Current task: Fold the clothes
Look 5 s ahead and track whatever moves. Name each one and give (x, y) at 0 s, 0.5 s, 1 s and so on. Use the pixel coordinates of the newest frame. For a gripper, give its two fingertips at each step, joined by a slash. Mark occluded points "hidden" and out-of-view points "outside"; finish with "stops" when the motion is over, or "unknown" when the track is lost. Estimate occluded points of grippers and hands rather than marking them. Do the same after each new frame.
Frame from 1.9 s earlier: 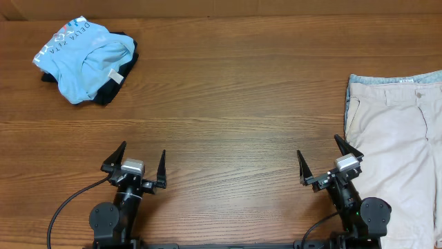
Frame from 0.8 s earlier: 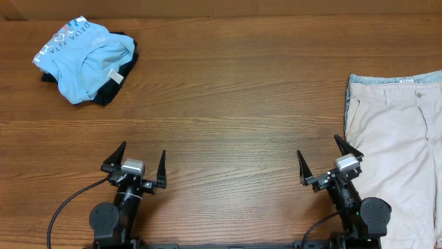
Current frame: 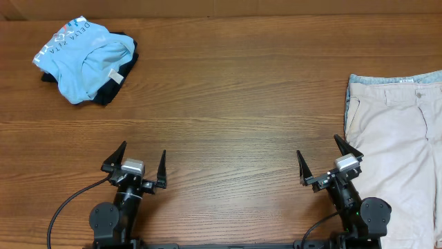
beige shorts: (399, 165) (399, 165) (399, 165) (399, 165) (399, 165) (399, 165) (401, 163) (399, 161) (399, 161) (399, 161) (370, 150)
robot's left gripper: (127, 143)/(164, 152) (126, 135)/(167, 150) (115, 101)/(156, 110) (122, 90)/(159, 93) (124, 90)/(161, 91) (124, 88)/(160, 89) (124, 88)/(160, 89) (125, 91)/(161, 92) (125, 91)/(161, 92) (127, 92)/(162, 91) (123, 87)/(159, 87)
robot's right gripper: (299, 152)/(334, 136) (305, 151)/(342, 132) (308, 134)/(341, 128) (319, 95)/(350, 102) (344, 84)/(361, 95) (350, 103)/(355, 106) (375, 95)/(381, 98) (386, 69)/(404, 81) (347, 97)/(366, 107) (360, 106)/(360, 107) (384, 56)/(384, 56)

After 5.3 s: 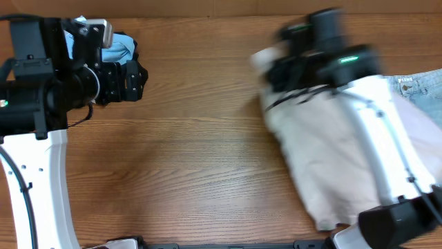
beige shorts: (352, 144) (282, 145) (282, 145) (282, 145) (268, 144) (200, 120) (200, 120) (200, 120) (202, 119) (204, 118) (208, 117)
robot's left gripper: (105, 73)/(146, 74) (100, 61)/(142, 63) (214, 67)/(215, 67) (240, 99)/(240, 99) (214, 95)/(214, 95) (136, 96)/(136, 96) (155, 81)/(155, 81) (137, 34)/(144, 33) (79, 39)/(99, 38) (84, 120)/(116, 112) (82, 148)/(111, 137)
robot's right gripper: (261, 80)/(262, 80) (206, 132)/(234, 116) (316, 70)/(346, 86) (335, 76)/(362, 95) (337, 75)/(365, 95) (318, 93)/(343, 109) (291, 127)/(306, 133) (274, 129)/(289, 131) (279, 138)/(279, 138) (295, 112)/(296, 112) (306, 102)/(312, 103)

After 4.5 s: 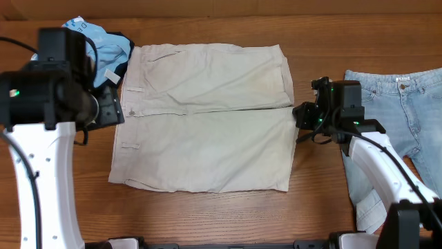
beige shorts: (204, 118) (208, 116) (209, 116) (209, 116) (209, 116) (209, 116) (209, 115) (209, 115) (210, 115) (208, 110) (205, 103)
robot's left gripper: (85, 123)/(116, 115) (84, 150)/(113, 138) (103, 170)/(129, 160) (104, 177)/(136, 165) (103, 177)/(138, 163) (103, 176)/(138, 162) (107, 180)/(140, 165) (109, 189)/(119, 181) (116, 187)/(128, 176) (126, 189)/(126, 188) (98, 148)/(98, 147)
robot's right gripper: (295, 111)/(296, 111) (306, 102)/(313, 103) (298, 158)/(312, 164) (286, 173)/(299, 181) (286, 187)/(299, 195) (289, 182)/(292, 184) (294, 165)/(294, 165) (294, 161)/(294, 161) (294, 161)/(294, 161) (300, 162)/(300, 162) (335, 133)/(335, 133)

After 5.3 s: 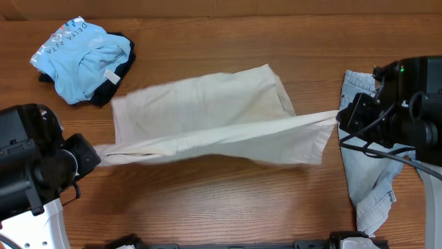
beige shorts: (218, 121) (215, 124) (212, 127) (211, 128) (208, 129) (207, 129) (207, 129) (209, 127) (212, 125) stops
robot's left gripper: (86, 158)/(86, 158) (98, 162)/(98, 162) (100, 147)/(101, 146) (99, 141)/(110, 133) (105, 159)/(132, 140) (102, 133)/(127, 116) (121, 154)/(148, 140) (127, 148)/(137, 142) (127, 144)/(141, 136) (126, 145)/(142, 137) (125, 145)/(145, 135)
robot's right gripper: (340, 116)/(341, 116) (330, 96)/(331, 96) (294, 65)/(294, 65) (282, 53)/(292, 56) (297, 84)/(322, 92) (282, 113)/(303, 117) (276, 117)/(298, 120) (290, 118)/(302, 121) (295, 121)/(295, 121) (284, 95)/(302, 98) (261, 76)/(278, 77)

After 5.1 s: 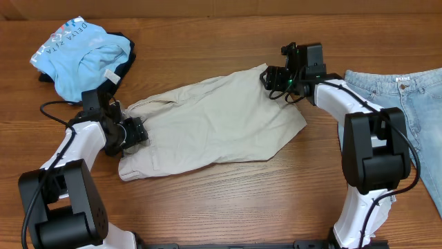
beige shorts: (213, 124) (213, 124) (213, 124) (213, 124) (215, 120) (218, 116) (218, 116) (216, 116) (211, 115) (210, 115) (208, 118)
robot's left gripper: (125, 145)/(146, 135) (124, 146)/(149, 134) (120, 148)/(147, 135) (120, 148)/(147, 134) (119, 151)/(146, 137) (120, 144)/(145, 130) (139, 102)/(141, 101) (174, 115)/(174, 115) (144, 100)/(153, 98) (176, 118)/(183, 117) (175, 151)/(180, 150)
robot's right gripper: (262, 77)/(278, 78) (269, 61)/(270, 61) (266, 63)/(278, 65) (254, 74)/(269, 74) (265, 71)/(265, 71) (262, 58)/(275, 58) (280, 80)/(290, 82) (274, 123)/(274, 123) (273, 125)/(273, 125) (264, 96)/(265, 96) (257, 109)/(259, 110)

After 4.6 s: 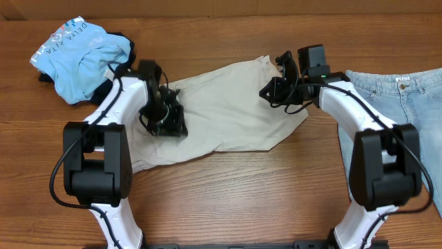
beige shorts: (210, 115) (208, 119) (206, 122) (205, 123) (205, 123) (205, 123) (191, 137) (175, 135) (179, 134) (188, 134) (197, 134)
robot's left gripper: (180, 132)/(186, 131) (171, 156)/(176, 154) (105, 137)/(131, 119) (109, 161)/(128, 140) (114, 148)/(135, 133) (130, 144)/(139, 137) (111, 145)/(113, 144) (119, 101)/(121, 100) (191, 109)/(193, 109) (195, 113)/(198, 113) (159, 91)/(162, 91)
robot's right gripper: (261, 95)/(262, 95) (257, 111)/(260, 113) (257, 113)/(261, 115) (257, 113)/(262, 115) (257, 113)/(262, 115) (257, 113)/(262, 115) (263, 119)/(264, 120) (270, 105)/(271, 106) (274, 110)/(276, 111) (274, 111)/(275, 111) (263, 132)/(266, 132)

